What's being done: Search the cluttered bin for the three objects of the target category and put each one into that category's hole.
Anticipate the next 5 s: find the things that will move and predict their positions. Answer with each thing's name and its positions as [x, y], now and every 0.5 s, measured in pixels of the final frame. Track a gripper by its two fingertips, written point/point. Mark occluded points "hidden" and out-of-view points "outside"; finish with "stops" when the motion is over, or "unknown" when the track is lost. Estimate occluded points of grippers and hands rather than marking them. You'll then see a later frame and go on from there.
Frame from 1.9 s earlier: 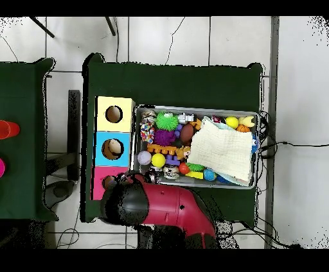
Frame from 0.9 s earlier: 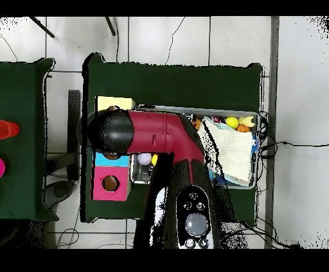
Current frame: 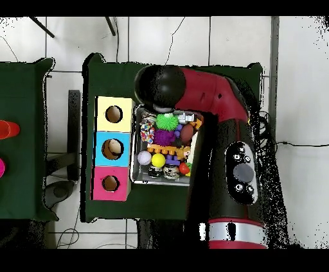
gripper: [158, 89]/[170, 89] [173, 79]/[185, 79] [184, 72]/[196, 72] [193, 72]/[205, 71] [195, 79]/[206, 77] [201, 79]/[214, 78] [226, 90]/[239, 89] [237, 109]/[250, 109] [221, 121]/[233, 120] [208, 131]/[220, 130] [201, 137]/[212, 135]

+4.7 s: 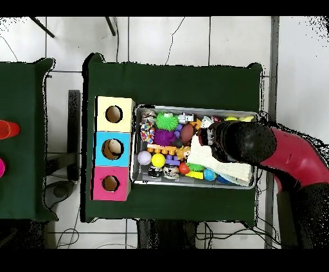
cream cloth: [222, 150] [222, 150] [222, 150] [222, 150] [222, 150] [222, 150] [222, 150] [221, 149] [220, 149] [219, 148] [216, 141]
gripper: [206, 133]/[218, 132] [198, 138]/[209, 136] [194, 141]/[204, 139] [197, 138]/[208, 137] [209, 135]/[219, 134] [215, 130]/[225, 129] [207, 131]/[217, 130] [201, 132]/[209, 131] [206, 127]/[208, 127] [207, 123]/[207, 123] [207, 114]/[207, 114]

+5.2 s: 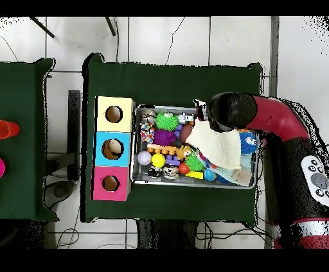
cream cloth: [214, 137] [206, 127] [193, 129] [180, 131] [170, 132] [162, 133] [151, 134] [150, 134] [154, 133] stops
gripper: [209, 111]/[209, 111] [205, 106]/[205, 106] [182, 111]/[182, 111] [163, 122]/[163, 122] [157, 128]/[157, 128] [155, 127]/[155, 127] [139, 129]/[139, 129] [140, 133]/[140, 133] [149, 134]/[149, 134] [156, 127]/[156, 127] [151, 128]/[162, 126]

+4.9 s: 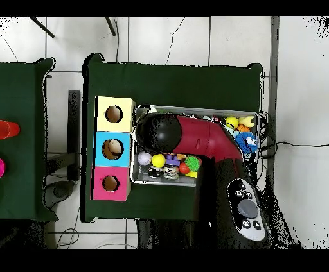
gripper: [153, 128]/[161, 126] [153, 128]/[164, 125] [164, 127]/[175, 125] [179, 124]/[190, 123] [190, 118]/[201, 117] [202, 109]/[213, 109] [211, 104]/[222, 103] [213, 98]/[224, 97] [214, 97]/[225, 96] [216, 92]/[227, 91] [211, 92]/[222, 90]

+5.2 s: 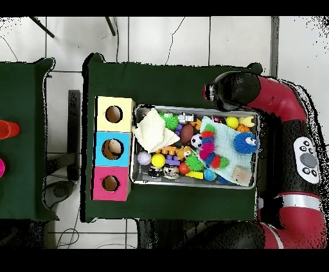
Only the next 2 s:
gripper: [211, 92]/[222, 91] [221, 104]/[231, 103] [227, 119]/[238, 119] [222, 128]/[233, 127] [221, 140]/[231, 139]

